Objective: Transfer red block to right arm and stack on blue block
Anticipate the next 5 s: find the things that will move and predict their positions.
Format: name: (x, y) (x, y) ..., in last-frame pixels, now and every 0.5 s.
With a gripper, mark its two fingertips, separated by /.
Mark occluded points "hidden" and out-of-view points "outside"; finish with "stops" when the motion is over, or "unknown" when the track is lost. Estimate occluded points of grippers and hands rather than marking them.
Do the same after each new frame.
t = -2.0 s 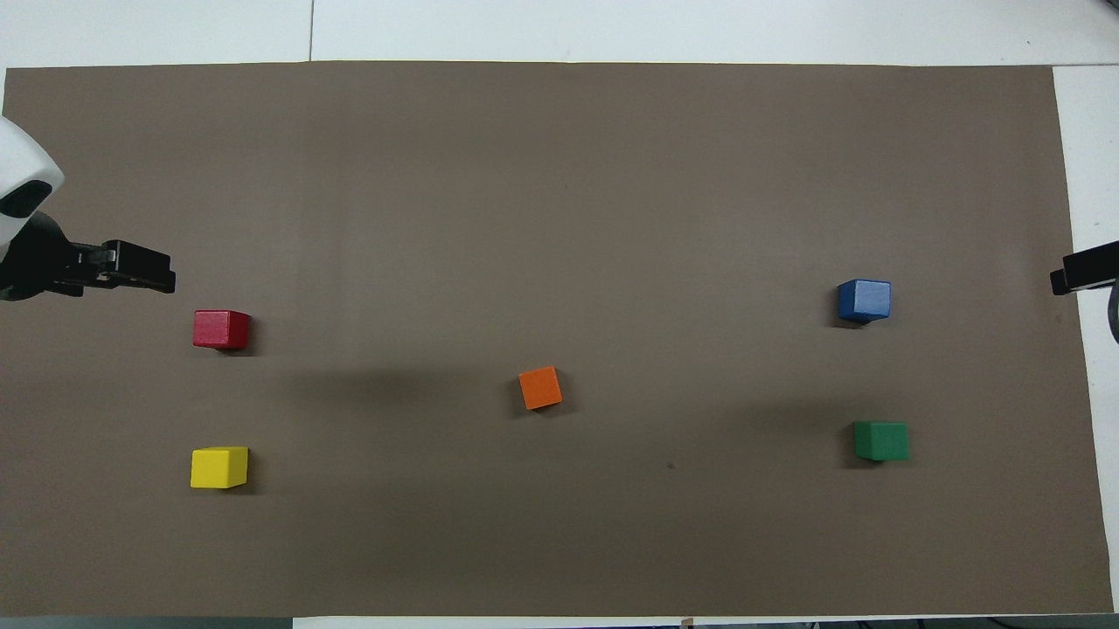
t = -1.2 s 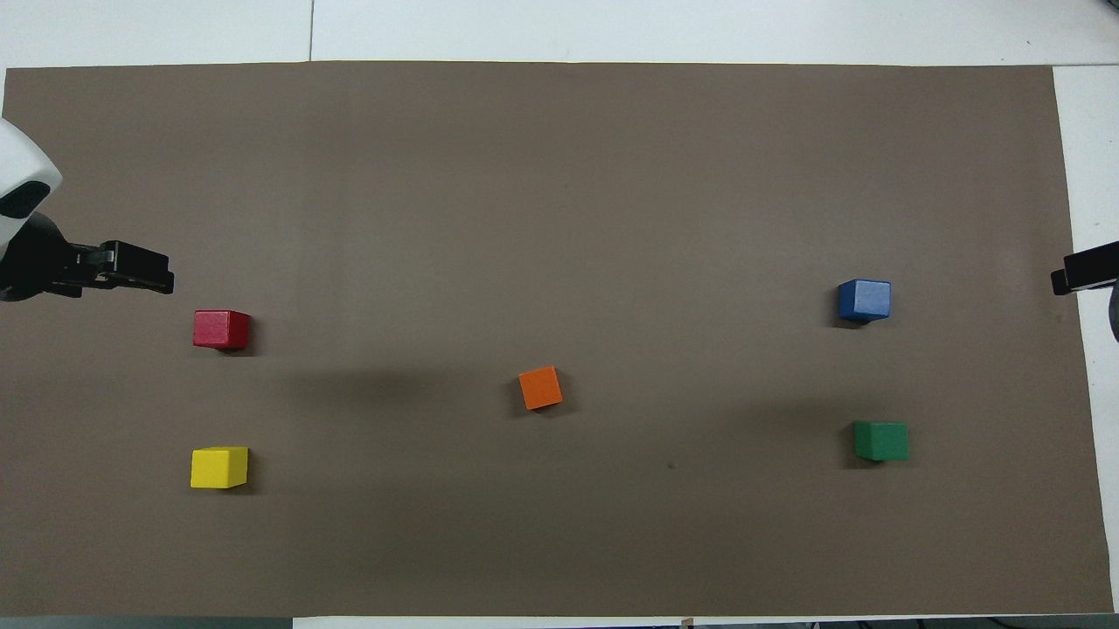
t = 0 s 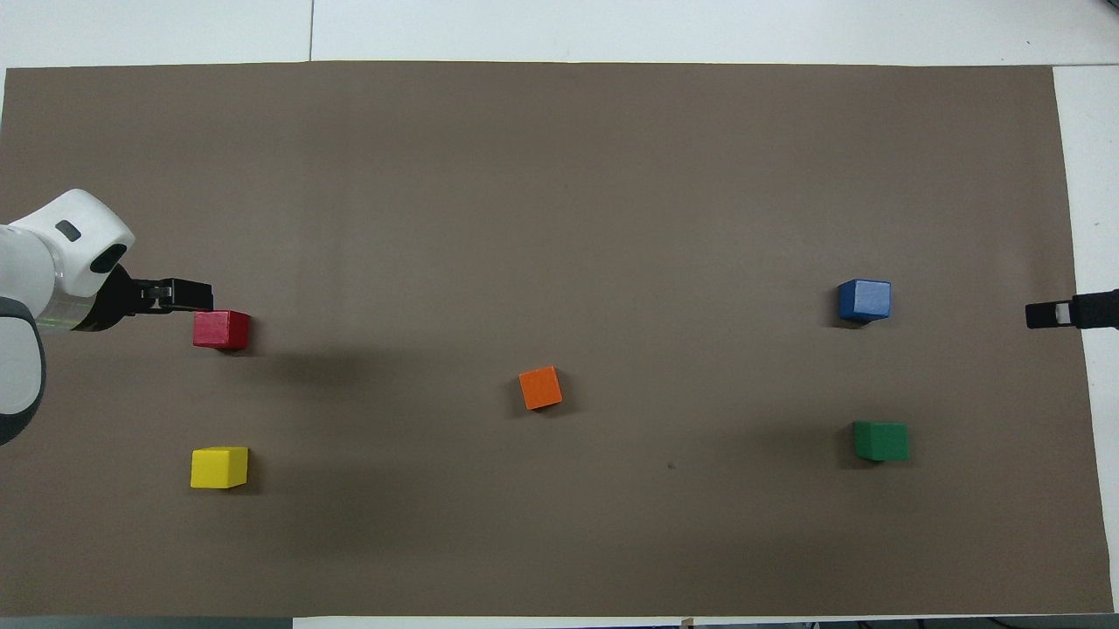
red block: (220, 328) (220, 328) (220, 328) (220, 328) (223, 320) (225, 303) (261, 278) (334, 279) (385, 285) (409, 276) (431, 277)
robot's left gripper: (209, 303)/(136, 307) (224, 315)/(157, 316) (243, 321)/(179, 322) (249, 326)/(186, 327) (245, 327)/(201, 328) (223, 303)/(186, 309) (270, 253)/(240, 281) (346, 256)/(324, 297) (390, 258)/(370, 307) (415, 244)/(399, 301) (431, 247)/(416, 306)
robot's right gripper: (1079, 314)/(1030, 316) (1015, 323)/(1004, 328) (939, 326)/(960, 330) (873, 320)/(917, 318) (805, 315)/(866, 305) (711, 296)/(779, 278) (610, 296)/(680, 276) (578, 294)/(630, 280) (562, 292)/(608, 280) (531, 291)/(572, 287) (497, 278)/(539, 274)

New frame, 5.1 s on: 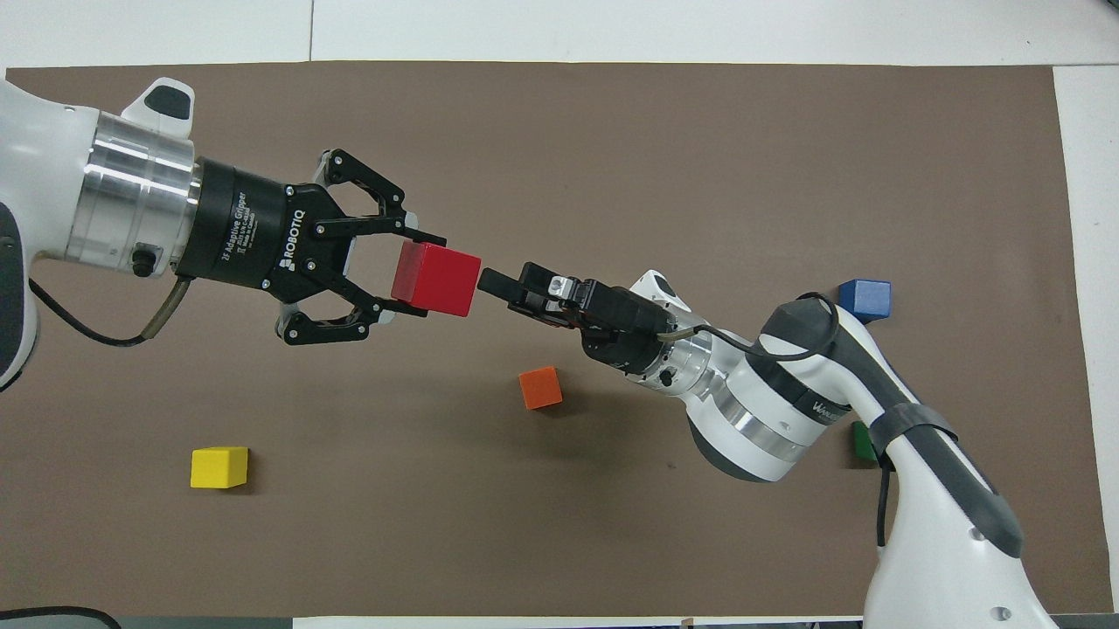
red block: (437, 278) (460, 262) (465, 264) (469, 266) (469, 266) (478, 255) (513, 255) (547, 255) (599, 272) (647, 312) (732, 331)
robot's left gripper: (439, 246)/(424, 305) (459, 230)/(448, 291) (463, 232)/(453, 293) (466, 234)/(456, 295) (466, 234)/(456, 295) (454, 210)/(436, 315) (453, 211)/(435, 315) (447, 218)/(427, 319) (416, 243)/(393, 333) (338, 257)/(302, 337) (259, 260)/(201, 322)
robot's right gripper: (482, 278)/(520, 274) (450, 271)/(486, 266) (445, 258)/(482, 245) (442, 254)/(465, 244) (442, 252)/(462, 243) (450, 243)/(471, 233) (483, 222)/(502, 206) (520, 235)/(529, 213) (584, 268)/(580, 243) (633, 313)/(612, 295) (727, 328)/(695, 321)

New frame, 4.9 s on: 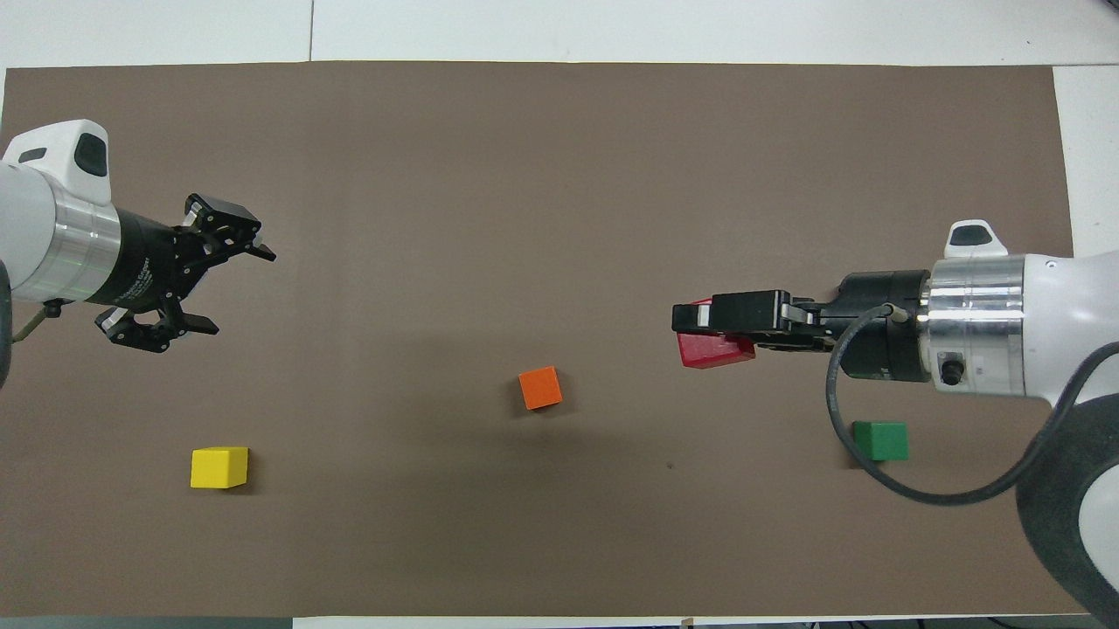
red block: (715, 334) (818, 319) (905, 297) (909, 294) (897, 295) (886, 295) stops
robot's left gripper: (265, 257)/(212, 323) (227, 280)/(153, 316) (195, 300)/(112, 317) (178, 291)/(91, 308) (178, 290)/(89, 306) (167, 283)/(78, 300) (171, 284)/(82, 300) (171, 294)/(80, 310) (165, 285)/(74, 295) (165, 277)/(74, 284) (167, 278)/(77, 285)
robot's right gripper: (710, 328)/(680, 319) (822, 315)/(779, 316) (915, 286)/(862, 292) (951, 271)/(897, 274) (917, 264)/(869, 264) (910, 284)/(866, 279) (895, 285)/(853, 280) (901, 286)/(859, 280) (902, 286)/(861, 280) (905, 287)/(858, 279) (918, 289)/(850, 278)

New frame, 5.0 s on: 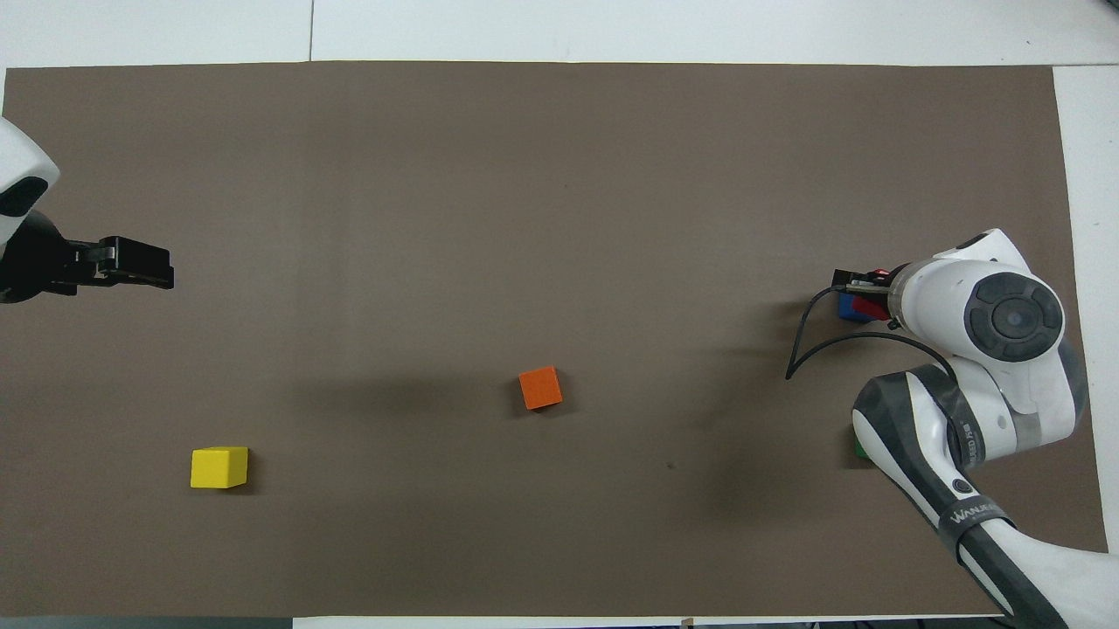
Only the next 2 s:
robot's right gripper: (918, 289)/(850, 278) (944, 278)/(871, 266) (1020, 266)/(932, 255) (1109, 269)/(1008, 264) outside/(1028, 283)

